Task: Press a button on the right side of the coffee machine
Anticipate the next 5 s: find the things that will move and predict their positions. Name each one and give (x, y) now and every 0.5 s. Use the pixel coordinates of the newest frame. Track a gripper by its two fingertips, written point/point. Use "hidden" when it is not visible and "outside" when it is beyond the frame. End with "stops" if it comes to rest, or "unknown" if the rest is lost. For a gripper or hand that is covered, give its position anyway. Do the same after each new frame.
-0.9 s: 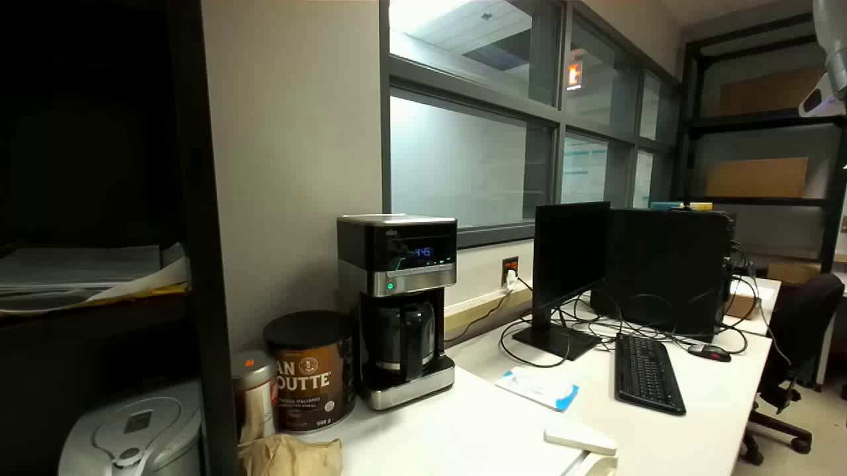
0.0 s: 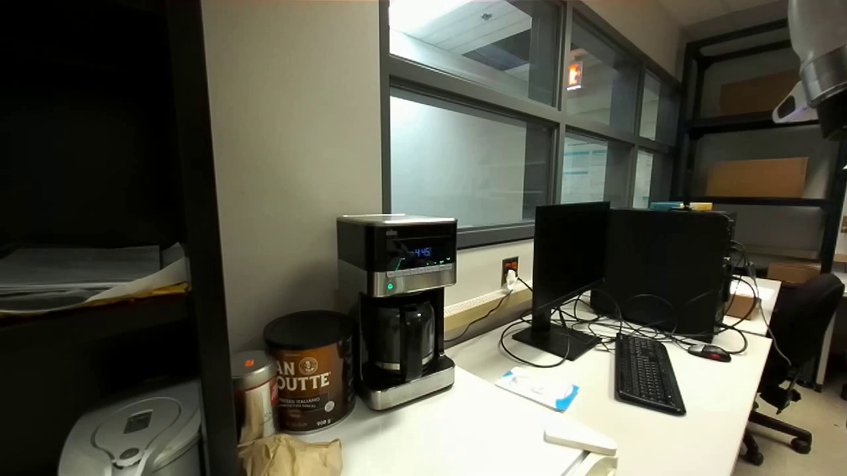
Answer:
gripper: outside (761, 243)/(769, 256) (633, 279)/(637, 292) (536, 280)/(536, 280) (482, 256)/(482, 256) (470, 254)/(470, 255) (464, 262)/(464, 263) (458, 266)/(458, 266) (455, 268)/(455, 268) stops

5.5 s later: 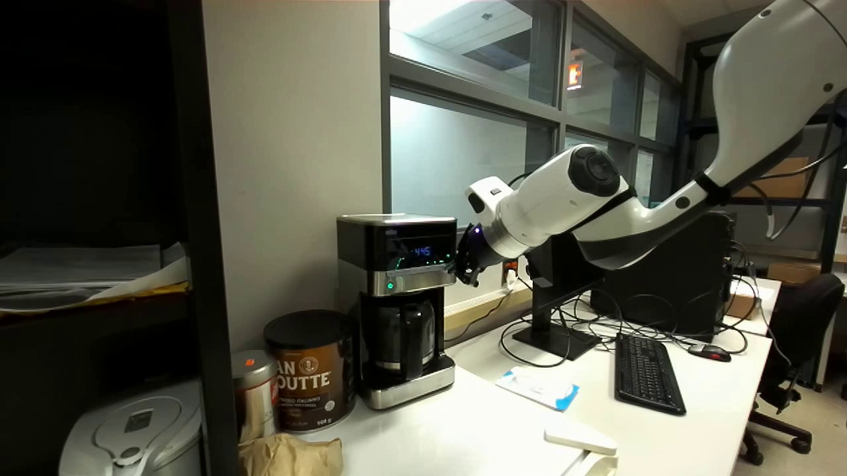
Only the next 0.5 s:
gripper: (449, 270)/(449, 271) (469, 283)/(469, 283)

